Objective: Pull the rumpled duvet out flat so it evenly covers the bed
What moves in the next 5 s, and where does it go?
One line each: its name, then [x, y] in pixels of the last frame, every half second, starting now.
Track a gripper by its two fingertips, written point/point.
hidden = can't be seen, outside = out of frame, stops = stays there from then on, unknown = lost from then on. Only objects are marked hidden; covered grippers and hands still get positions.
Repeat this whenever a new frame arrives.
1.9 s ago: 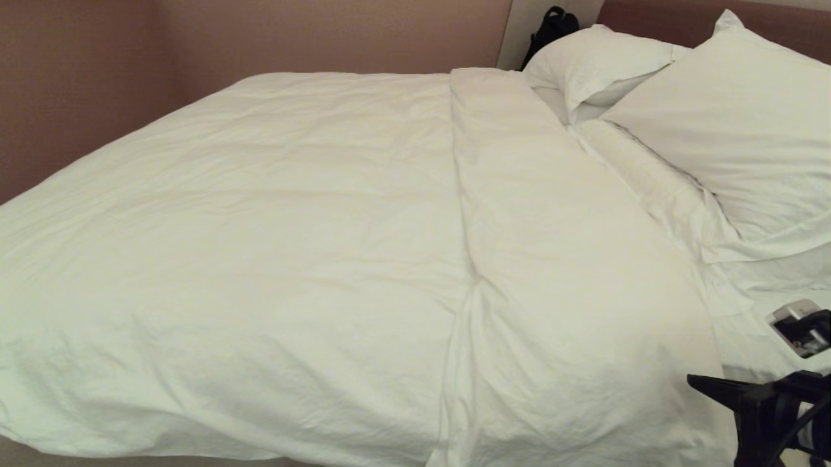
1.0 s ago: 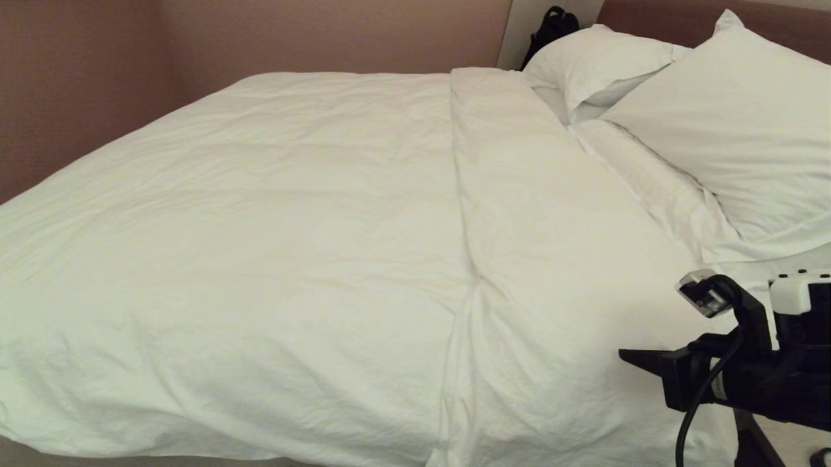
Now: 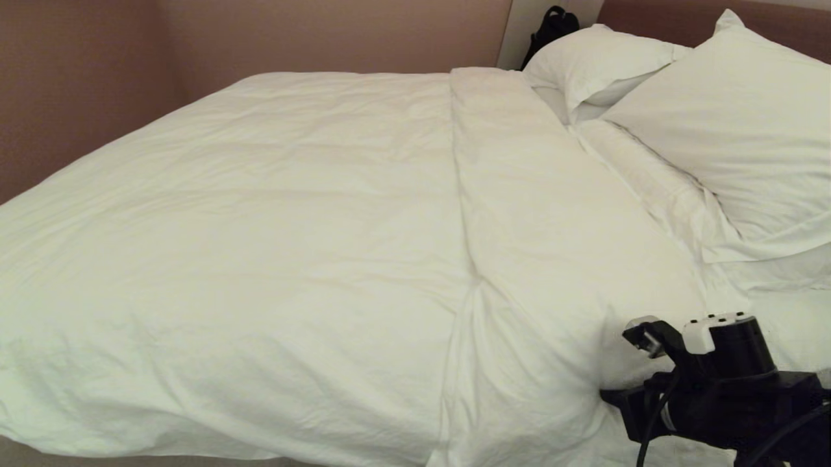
robot's right gripper: [604, 397]/[604, 397] [603, 413]/[603, 413] [612, 429]/[612, 429] [627, 398]/[627, 398] [653, 375]/[654, 375] [717, 357]/[717, 357] [722, 351]/[722, 352] [700, 364]/[700, 364] [673, 418]/[673, 418] [663, 443]/[663, 443] [660, 424]/[660, 424]

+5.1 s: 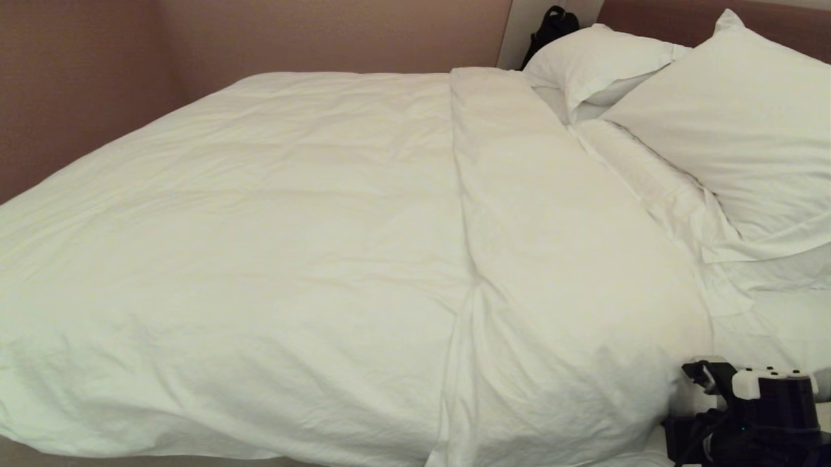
robot's right gripper: [661, 422]/[661, 422] [663, 442]/[663, 442] [660, 455]/[661, 455] [666, 462]/[667, 462] [687, 466]/[687, 466] [752, 369]/[752, 369] [822, 368]/[822, 368] outside outside outside outside

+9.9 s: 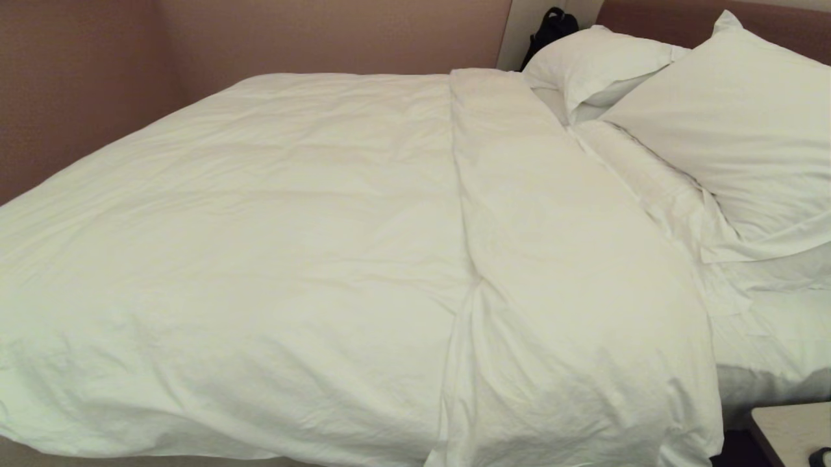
white duvet: [361, 279] [361, 279] [361, 279] [361, 279] [365, 279] [380, 280] [415, 283] [445, 283] [465, 281] [486, 279] [509, 277]

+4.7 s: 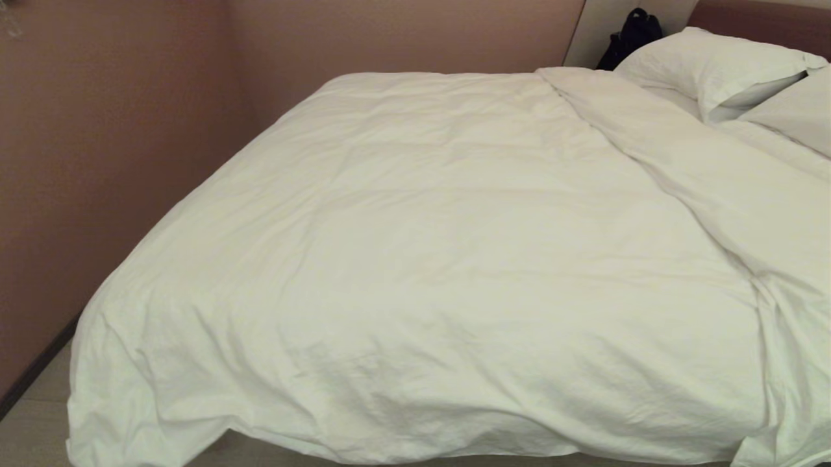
white duvet: [497, 278] [519, 276] [540, 274] [561, 272] [580, 270] [594, 268] [607, 266] [618, 265] stops

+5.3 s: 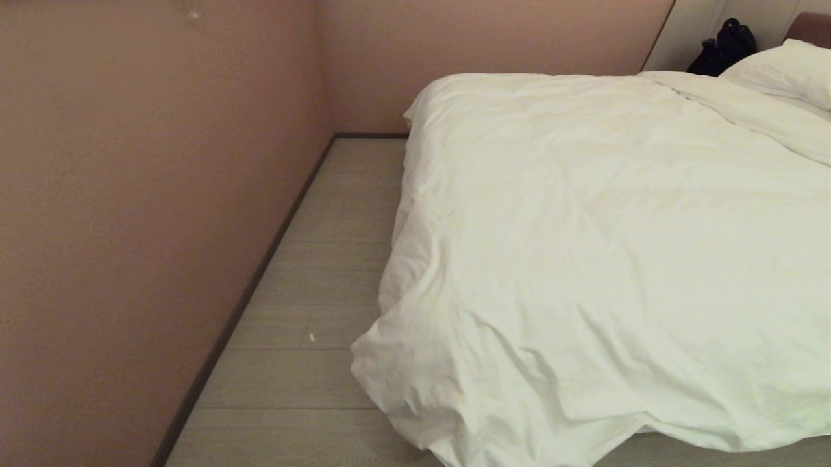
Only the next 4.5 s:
robot's right gripper: outside [828, 418]/[829, 418] [691, 419]/[691, 419] [640, 389]/[640, 389] [634, 376]/[634, 376] [628, 403]/[628, 403] [625, 429]/[626, 429] [628, 434]/[628, 434] [641, 457]/[641, 457] [639, 438]/[639, 438]

